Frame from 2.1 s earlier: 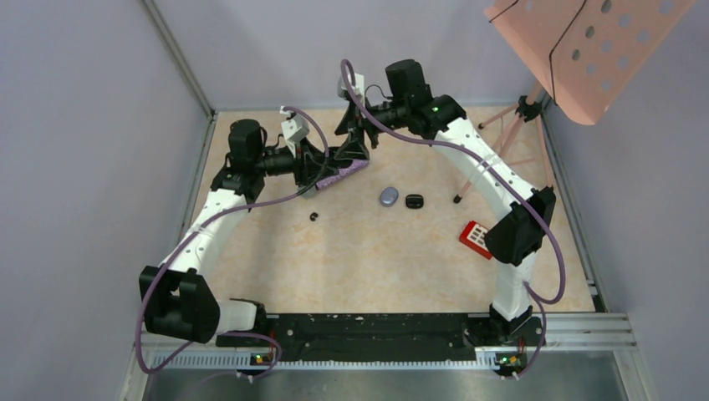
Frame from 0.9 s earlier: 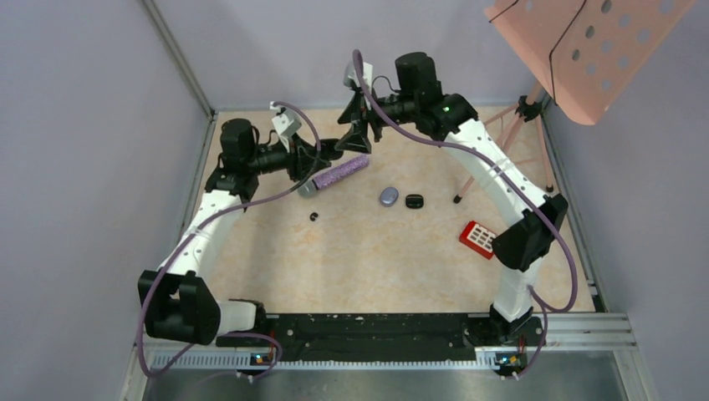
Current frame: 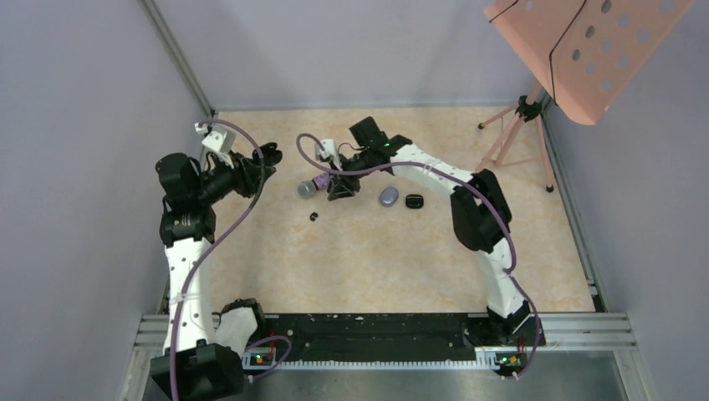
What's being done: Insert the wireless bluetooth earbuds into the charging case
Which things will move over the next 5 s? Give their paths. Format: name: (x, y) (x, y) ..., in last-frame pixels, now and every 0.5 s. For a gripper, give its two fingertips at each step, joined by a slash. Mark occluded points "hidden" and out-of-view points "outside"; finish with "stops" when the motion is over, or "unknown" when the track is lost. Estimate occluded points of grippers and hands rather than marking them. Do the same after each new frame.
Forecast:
black charging case: (269, 154) (268, 158) (265, 156) (265, 156) (265, 156) (265, 155) (266, 150) (253, 143) (241, 140) stops
robot's left gripper: (267, 164)/(274, 167) (266, 167)/(273, 169) (265, 168)/(272, 170) (265, 169)/(271, 169) (265, 168)/(271, 169) (265, 167)/(271, 168) (266, 162)/(272, 163) (259, 153)/(265, 153) (242, 152)/(249, 149) stops
robot's right gripper: (329, 199)/(328, 192) (318, 206)/(317, 200) (314, 213)/(313, 206) (312, 214)/(311, 206) (313, 216)/(313, 209) (316, 218)/(316, 214) (326, 219)/(326, 218) (337, 204)/(337, 203) (309, 219)/(312, 216) (312, 217)/(319, 213) (316, 214)/(317, 213)

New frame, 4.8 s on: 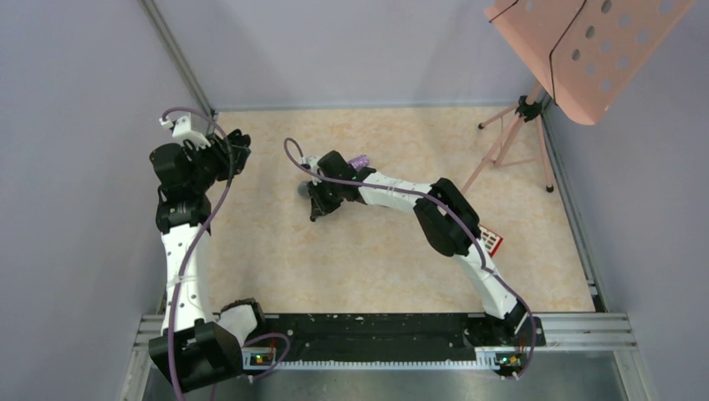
black charging case: (238, 140) (239, 140) (243, 140) (247, 141) (250, 141) stops
small black earbud: (314, 216) (335, 222) (366, 231) (379, 243) (386, 248) (387, 249) (387, 249) (387, 249) (387, 249) (387, 249) hidden
robot's left gripper: (240, 152)/(247, 149) (240, 152)/(248, 150) (243, 152)/(250, 150) (249, 152)/(256, 151) (252, 152)/(258, 151) stops
robot's right gripper: (313, 215)/(316, 213) (336, 218)/(336, 216) (371, 238)/(370, 237) (380, 239)/(374, 233) (384, 235)/(383, 231) (380, 235)/(379, 231) (388, 251)/(387, 244) stops

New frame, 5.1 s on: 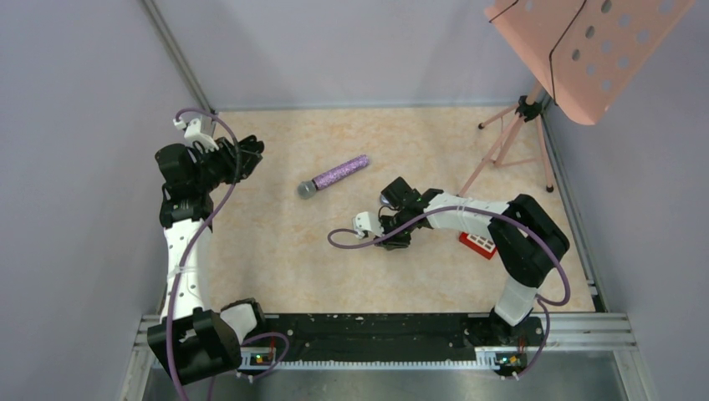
black charging case: (251, 145) (251, 145) (253, 144) (293, 155) (329, 170) (343, 180) stops
robot's left gripper: (253, 157)/(259, 155) (253, 156)/(259, 155) (253, 156)/(259, 155) (292, 159)/(297, 162) (333, 177)/(335, 184) (340, 184)/(341, 192) stops
robot's right gripper: (387, 248)/(386, 241) (386, 243)/(385, 235) (384, 238)/(384, 237) (368, 196)/(368, 196) (354, 161)/(354, 161) (346, 176)/(346, 175) (348, 178)/(348, 177) (349, 183)/(349, 182) (351, 189)/(350, 176) (344, 179)/(344, 171) (339, 181)/(339, 174)

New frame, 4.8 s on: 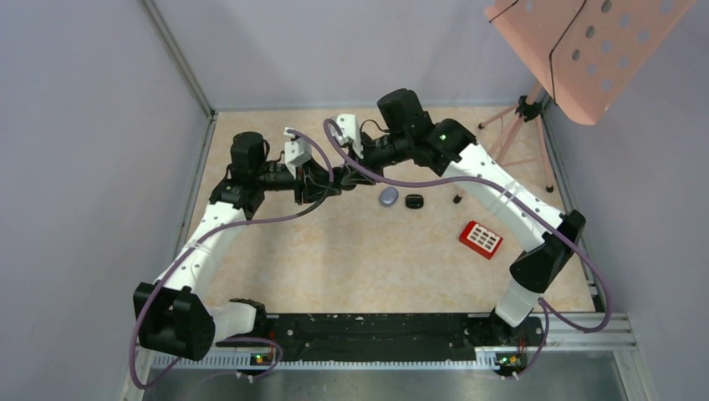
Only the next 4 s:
black charging case: (343, 178) (344, 179) (345, 177) (344, 175) (343, 175) (342, 177) (345, 180) (362, 227) (365, 225)
robot's left gripper: (341, 182)/(342, 191) (340, 182)/(342, 191) (340, 182)/(342, 190) (341, 176)/(342, 185) (340, 175)/(342, 183) (340, 180)/(341, 188) (342, 180)/(345, 186) (358, 233)/(361, 234) (342, 211)/(359, 216)
robot's right gripper: (341, 182)/(341, 174) (335, 179)/(335, 176) (335, 177)/(335, 176) (334, 172)/(335, 170) (337, 180)/(338, 160) (342, 198)/(343, 164) (415, 186)/(432, 156) (411, 198)/(432, 177) (416, 171)/(445, 153)

